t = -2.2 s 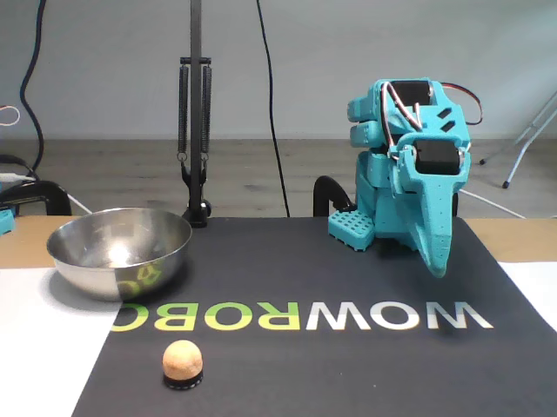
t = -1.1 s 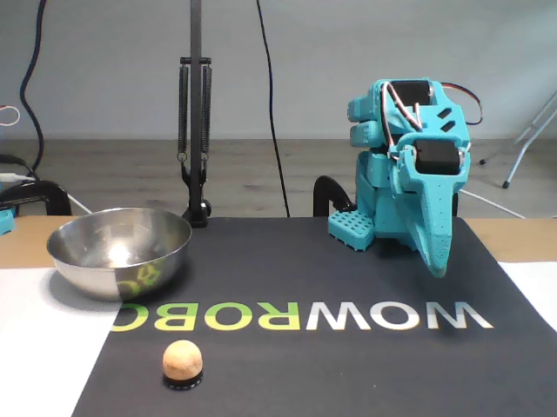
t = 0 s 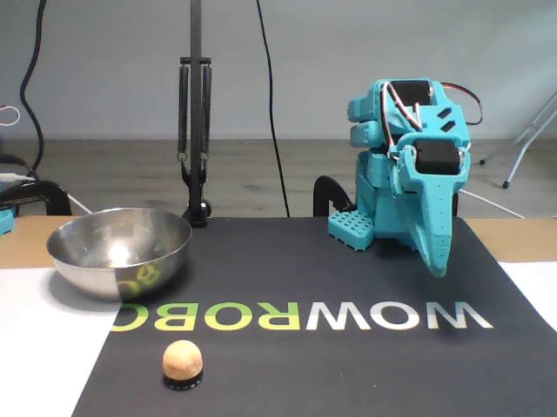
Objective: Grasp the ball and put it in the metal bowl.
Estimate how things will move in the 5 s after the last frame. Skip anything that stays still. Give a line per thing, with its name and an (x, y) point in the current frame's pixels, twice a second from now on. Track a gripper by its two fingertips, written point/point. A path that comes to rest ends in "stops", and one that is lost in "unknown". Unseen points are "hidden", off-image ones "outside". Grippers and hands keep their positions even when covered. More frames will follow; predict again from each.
turquoise robot gripper: (440, 272)/(438, 276) (440, 272)/(438, 276) (440, 272)/(438, 276) (440, 272)/(438, 276) (431, 230)/(430, 234) (423, 188)/(422, 192) (405, 175)/(404, 178) (371, 205)/(372, 206) (338, 236)/(340, 234) (312, 257)/(314, 254) (297, 265)/(297, 262)

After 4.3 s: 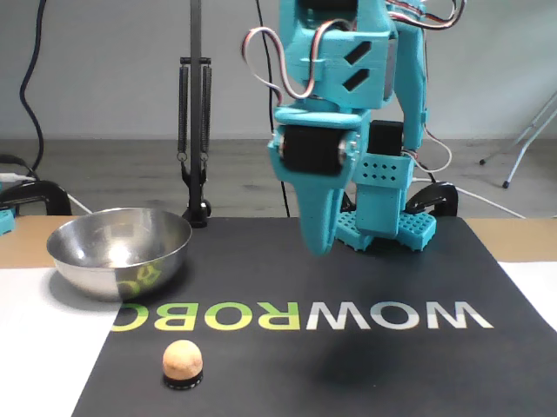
turquoise robot gripper: (319, 254)/(321, 251) (303, 262)/(304, 259) (287, 270)/(286, 267) (274, 272)/(270, 270) (267, 271)/(262, 268) (258, 277)/(252, 274) (262, 288)/(245, 275) (263, 293)/(245, 277) (266, 296)/(245, 278) stops

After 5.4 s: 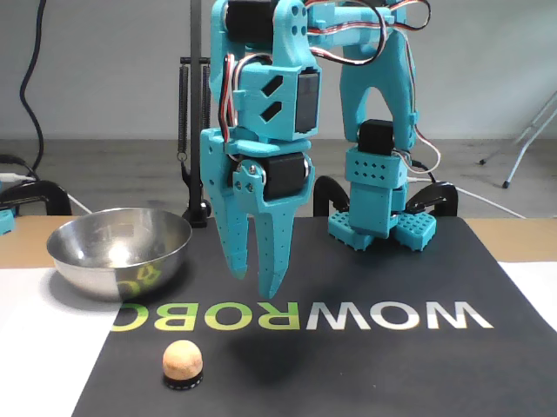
turquoise robot gripper: (267, 297)/(238, 277) (263, 295)/(234, 276) (254, 301)/(226, 281) (241, 313)/(213, 292) (226, 319)/(200, 297) (207, 328)/(183, 306) (189, 336)/(167, 315) (188, 336)/(166, 315) (184, 343)/(163, 321) (181, 350)/(160, 327) (185, 358)/(164, 334)

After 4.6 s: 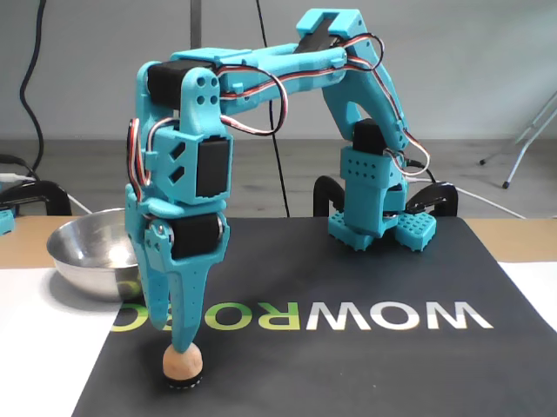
tan ball with black base: (183, 364) (182, 361) (180, 358) (179, 357) (179, 357) (178, 357) (173, 349) (185, 310) (201, 266) (215, 236) (211, 229)
turquoise robot gripper: (180, 351)/(159, 328) (186, 360)/(165, 336) (192, 368)/(170, 343) (196, 375)/(172, 349) (196, 375)/(172, 349) (194, 375)/(172, 349) (188, 368)/(169, 342) (199, 329)/(182, 304) (215, 284)/(201, 261) (221, 254)/(220, 232) (206, 246)/(222, 225)

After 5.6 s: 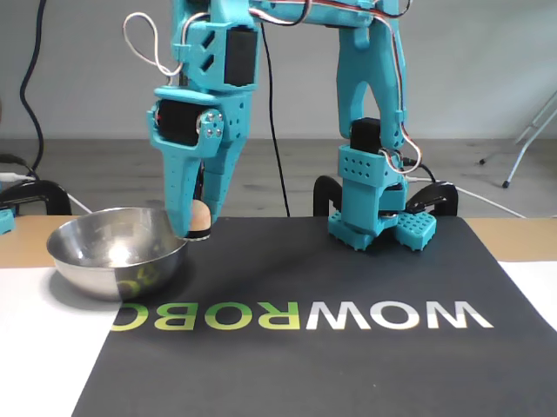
tan ball with black base: (193, 220) (178, 212) (161, 202) (143, 196) (120, 205) (115, 207) (115, 207) (119, 224) (127, 253) (130, 264) (130, 264)
turquoise robot gripper: (180, 236)/(210, 222) (162, 226)/(197, 216) (143, 214)/(180, 208) (122, 206)/(162, 203) (98, 214)/(138, 213) (95, 216)/(134, 215) (95, 216)/(134, 215) (93, 217)/(134, 215) (89, 217)/(135, 215) (113, 214)/(137, 213) (141, 209)/(149, 212)

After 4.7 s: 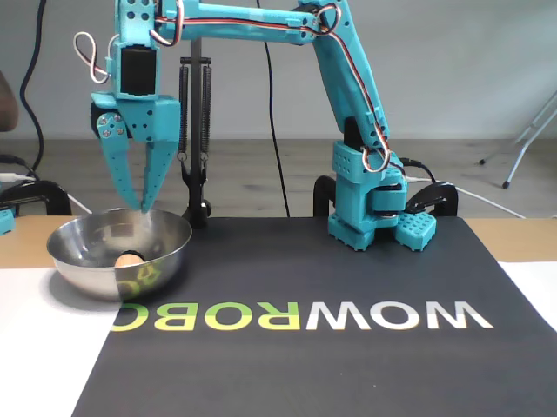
turquoise robot gripper: (137, 208)/(144, 212) (144, 209)/(151, 213) (198, 202)/(205, 202) (305, 208)/(311, 206) (378, 226)/(381, 223) (437, 248)/(437, 245) (435, 286)/(435, 283) (437, 288)/(437, 291) (438, 275)/(439, 280) (439, 258)/(440, 264) (434, 254)/(435, 260)

